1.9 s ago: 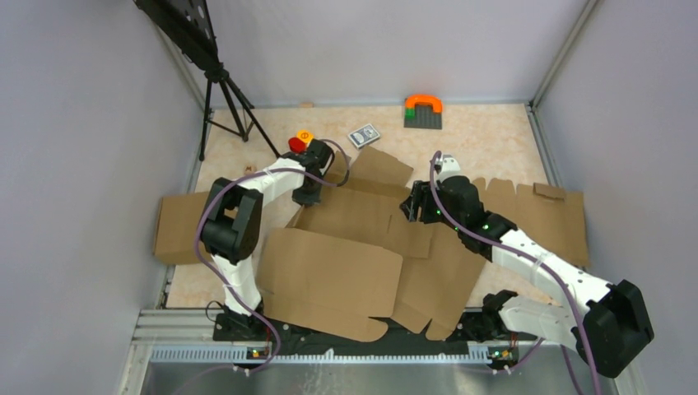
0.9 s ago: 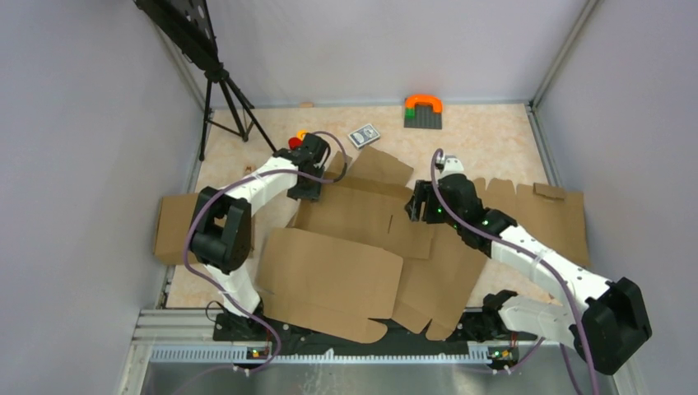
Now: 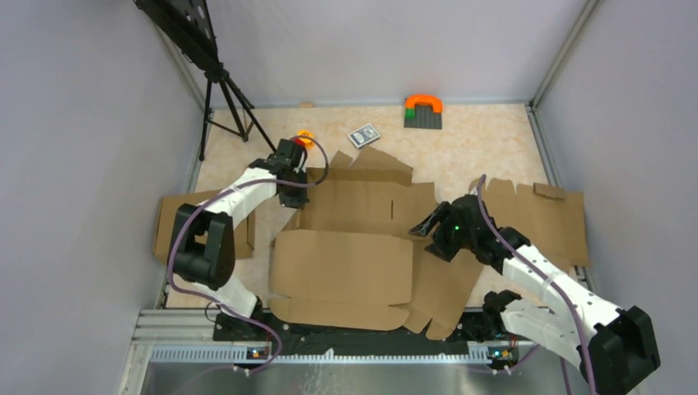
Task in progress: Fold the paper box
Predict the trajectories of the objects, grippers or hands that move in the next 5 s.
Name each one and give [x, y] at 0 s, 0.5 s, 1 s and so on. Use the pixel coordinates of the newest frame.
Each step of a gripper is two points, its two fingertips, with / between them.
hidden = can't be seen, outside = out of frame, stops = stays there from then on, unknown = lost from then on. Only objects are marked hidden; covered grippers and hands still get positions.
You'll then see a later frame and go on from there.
cardboard box with hinged lid: [349, 250] [359, 227] [361, 228] [361, 234] [359, 240] [359, 245] stops
robot's left gripper: [303, 207]/[303, 207] [300, 189]/[300, 189] [303, 188]/[303, 188] [306, 190]/[306, 190] [312, 195]/[312, 195] [315, 202]/[315, 202] stops
robot's right gripper: [412, 231]/[425, 246] [425, 214]/[431, 233] [418, 219]/[421, 233] [416, 217]/[417, 222] [405, 212]/[411, 223] [395, 223]/[404, 230] [383, 227]/[391, 227] [383, 222]/[394, 222] [399, 190]/[413, 190] [431, 158]/[431, 158] [409, 180]/[409, 180]

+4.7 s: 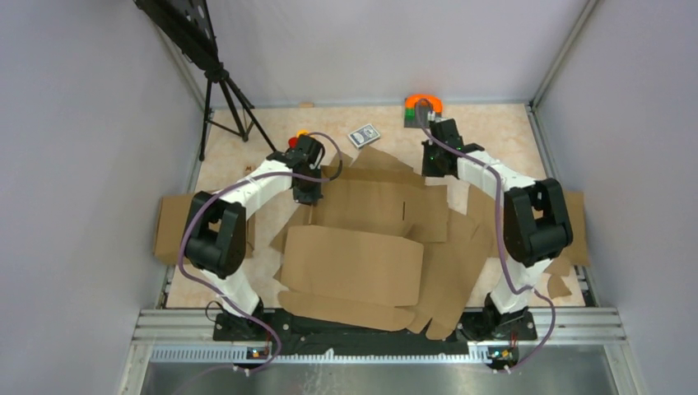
robot's right gripper: [425, 172]/[425, 172] [410, 182]/[411, 182] [441, 193]/[450, 195] [438, 212]/[443, 214] [430, 202]/[430, 202] [415, 198]/[417, 198] [399, 195]/[407, 198] [392, 196]/[407, 201] [405, 200]/[409, 201] [395, 203]/[400, 202] [404, 212]/[407, 211]

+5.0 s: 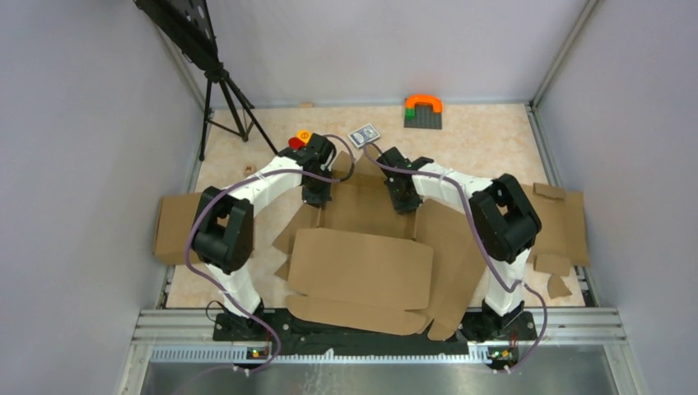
robot's right gripper: [404, 211]/[408, 210] [399, 199]/[401, 198] [406, 198]/[406, 198] [399, 200]/[399, 200] [396, 206]/[396, 206] [437, 192]/[458, 196] [443, 221]/[444, 221] [437, 207]/[437, 207] [420, 204]/[421, 204] [406, 207]/[414, 209] [409, 211]/[410, 211]

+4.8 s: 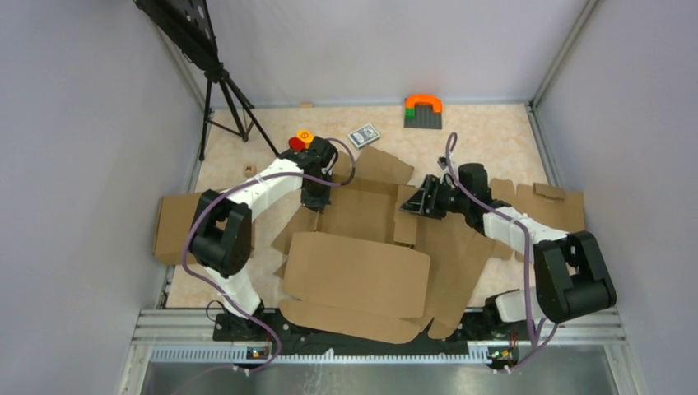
cardboard box with hinged lid: [358, 261] [358, 261] [358, 261] [358, 261] [358, 261] [360, 263] [371, 264] [374, 258] [371, 263] stops
robot's right gripper: [402, 207]/[410, 210] [414, 210]/[414, 210] [414, 213]/[419, 212] [415, 215]/[432, 210] [405, 217]/[422, 215] [405, 219]/[417, 218] [419, 217]/[419, 217] [422, 208]/[430, 207] [415, 214]/[430, 214] [424, 215]/[424, 215] [423, 216]/[423, 216]

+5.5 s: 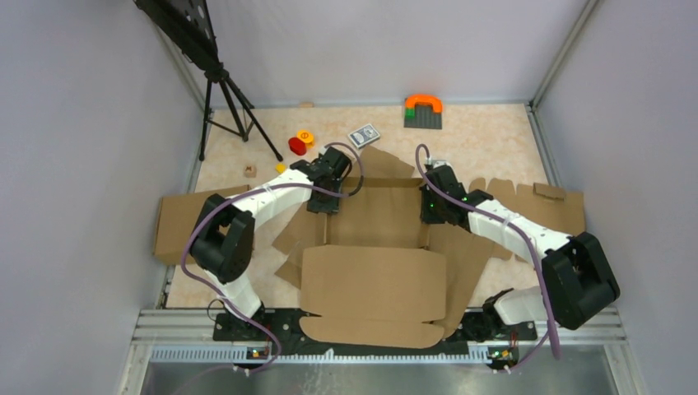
cardboard box with hinged lid: [374, 265] [375, 268] [371, 268] [364, 265] [346, 265] [344, 265] [341, 265] [341, 265] [341, 266] [344, 254] [354, 225]
flat cardboard box blank: [386, 238] [386, 238] [386, 238] [386, 238] [386, 238] [386, 238] [386, 238] [386, 238] [386, 238] [394, 235] [415, 228]
closed cardboard box: [205, 225] [205, 225] [205, 225] [205, 225] [205, 225] [205, 225] [205, 225] [205, 225] [205, 225] [208, 215] [216, 190]
robot's left gripper: [318, 211]/[329, 212] [322, 198]/[334, 199] [328, 194]/[328, 194] [335, 188]/[335, 188] [364, 184]/[365, 185] [361, 167]/[374, 184] [298, 197]/[320, 202] [286, 241]/[303, 239] [290, 244]/[307, 242] [290, 242]/[309, 239] [278, 237]/[302, 226]
robot's right gripper: [423, 216]/[423, 216] [423, 218]/[423, 218] [417, 217]/[423, 217] [409, 218]/[432, 217] [420, 213]/[442, 209] [412, 218]/[430, 215] [401, 213]/[416, 209] [396, 210]/[404, 207] [398, 212]/[398, 211] [413, 207]/[413, 207] [435, 213]/[435, 213]

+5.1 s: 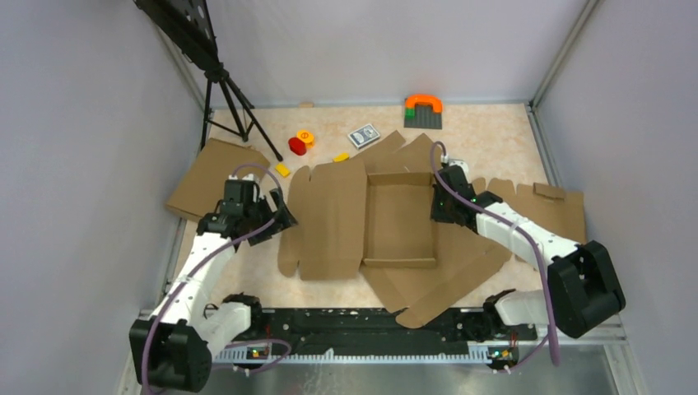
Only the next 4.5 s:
cardboard box with hinged lid: [356, 219] [363, 216] [364, 218] [361, 215] [359, 212] [360, 207] [357, 206] [375, 216] [378, 198] [371, 203]
robot's left gripper: [272, 235]/[296, 222] [280, 247]/[300, 232] [295, 251]/[306, 240] [300, 233]/[304, 230] [299, 217]/[299, 217] [307, 215]/[307, 215] [301, 183]/[301, 183] [328, 173]/[328, 173] [341, 155]/[341, 155] [324, 166]/[324, 167]
robot's right gripper: [436, 213]/[436, 213] [442, 217]/[442, 217] [439, 220]/[439, 220] [439, 220]/[439, 220] [435, 221]/[438, 221] [428, 223]/[436, 223] [422, 217]/[442, 217] [435, 204]/[455, 207] [429, 200]/[451, 201] [424, 196]/[446, 197]

